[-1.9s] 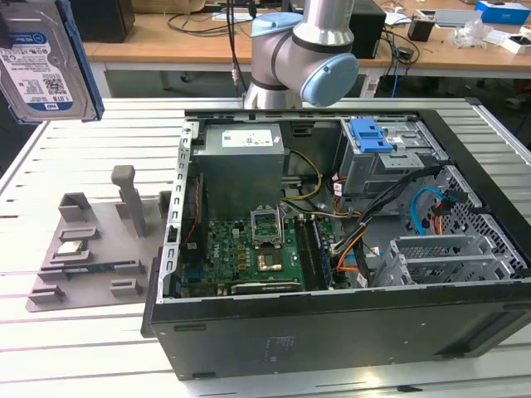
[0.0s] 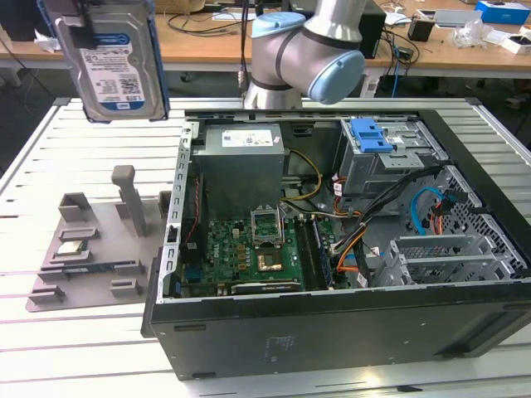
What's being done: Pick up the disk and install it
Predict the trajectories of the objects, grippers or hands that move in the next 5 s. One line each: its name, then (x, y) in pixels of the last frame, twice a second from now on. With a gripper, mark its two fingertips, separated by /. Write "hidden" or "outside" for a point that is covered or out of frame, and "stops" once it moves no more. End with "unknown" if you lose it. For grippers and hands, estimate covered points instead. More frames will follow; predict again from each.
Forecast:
hard disk in blue caddy: (108, 59) (137, 59) (166, 59) (195, 60) (224, 60) (253, 61) (280, 61) (290, 63) (295, 68) (299, 78) (302, 85)
black Robotiq gripper: (85, 46)/(90, 41) (115, 46)/(119, 41) (145, 46)/(148, 41) (175, 47)/(178, 41) (207, 47)/(208, 41) (238, 47)/(238, 41) (266, 48)/(265, 42) (277, 50)/(276, 44) (281, 56)/(280, 49) (284, 66)/(283, 59) (286, 74)/(285, 66)

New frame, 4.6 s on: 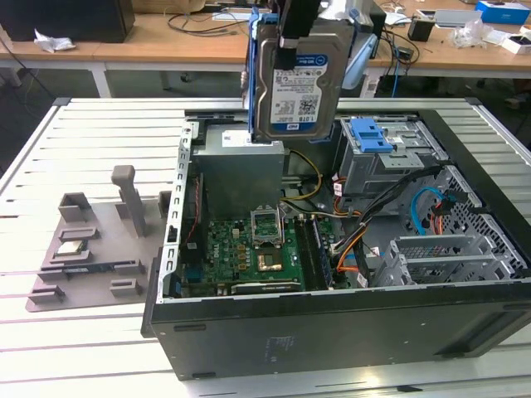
hard disk in blue caddy: (300, 80) (302, 86) (306, 95) (309, 105) (313, 118) (318, 132) (324, 146) (331, 157) (352, 164) (378, 170) (402, 174)
black Robotiq gripper: (285, 68)/(283, 61) (287, 76)/(285, 67) (289, 85)/(287, 76) (292, 96)/(290, 86) (295, 109)/(293, 98) (300, 124)/(297, 113) (304, 141)/(302, 128) (311, 153)/(309, 139) (333, 162)/(329, 147) (361, 168)/(356, 153) (388, 173)/(381, 158)

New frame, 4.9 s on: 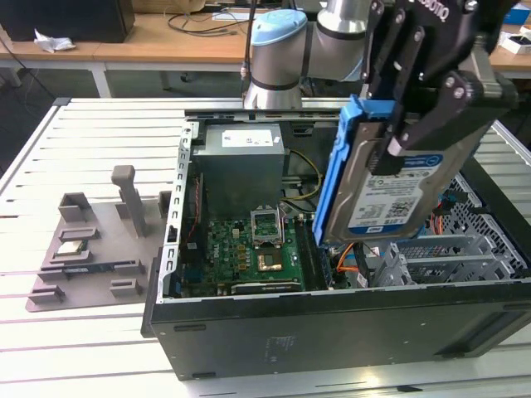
hard disk in blue caddy: (399, 174) (414, 175) (430, 177) (443, 179) (452, 182) (462, 186) (471, 190) (480, 193) (484, 193) stops
black Robotiq gripper: (385, 172)/(377, 158) (401, 174)/(393, 159) (418, 176)/(409, 161) (433, 178)/(424, 163) (448, 182)/(438, 167) (462, 186)/(452, 171) (477, 190)/(466, 175) (491, 194)/(480, 179) (495, 195)/(483, 180) stops

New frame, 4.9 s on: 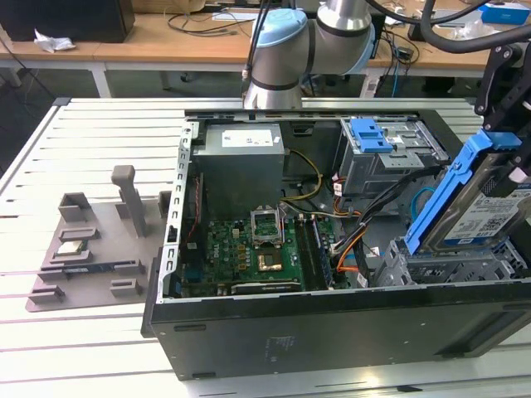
hard disk in blue caddy: (485, 194) (482, 197) (478, 201) (474, 205) (468, 210) (463, 215) (461, 218) (458, 221) (455, 224) (453, 227) (452, 227)
black Robotiq gripper: (496, 195)/(485, 180) (492, 198)/(481, 183) (487, 201)/(476, 186) (483, 203)/(472, 189) (478, 209)/(467, 195) (473, 215)/(463, 201) (470, 218)/(461, 204) (468, 221)/(458, 207) (465, 225)/(455, 211) (462, 228)/(453, 214) (461, 229)/(452, 215)

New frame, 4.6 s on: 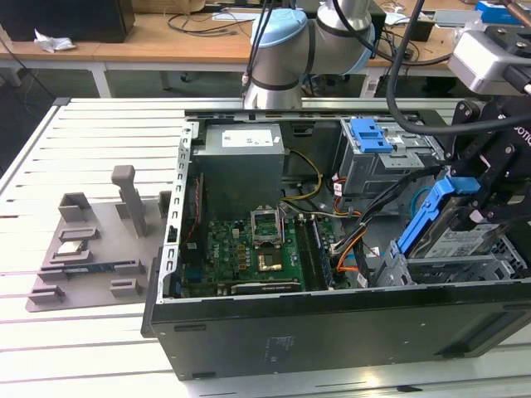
hard disk in blue caddy: (452, 227) (452, 227) (452, 227) (445, 241) (434, 263) stops
black Robotiq gripper: (461, 229)/(452, 215) (461, 229)/(452, 215) (461, 229)/(452, 215) (464, 232)/(448, 207) (469, 238)/(440, 194) (471, 240)/(439, 192) (469, 237)/(439, 195) (463, 229)/(442, 202) (456, 221)/(444, 209) (458, 218)/(450, 212) (466, 218)/(459, 212)

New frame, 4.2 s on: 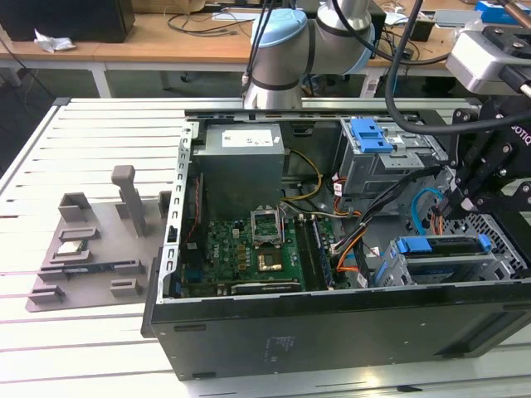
black Robotiq gripper: (453, 218)/(446, 212) (461, 218)/(454, 212) (470, 218)/(462, 212) (478, 217)/(470, 212) (486, 217)/(478, 211) (486, 214)/(478, 208) (480, 208)/(472, 202) (474, 202)/(467, 197) (468, 197)/(462, 192) (466, 193)/(459, 188) (463, 189)/(456, 184)

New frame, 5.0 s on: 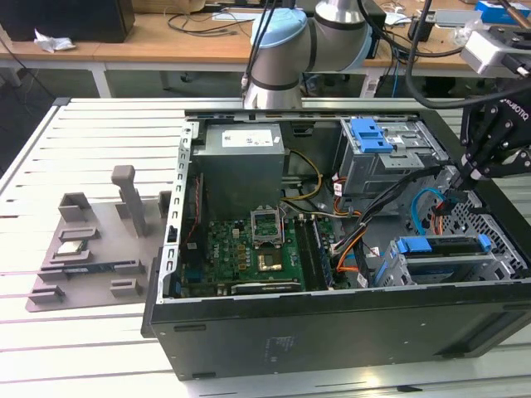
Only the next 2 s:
black Robotiq gripper: (463, 189)/(456, 184) (463, 193)/(453, 190) (463, 197)/(450, 197) (464, 200)/(447, 203) (464, 204)/(444, 210)

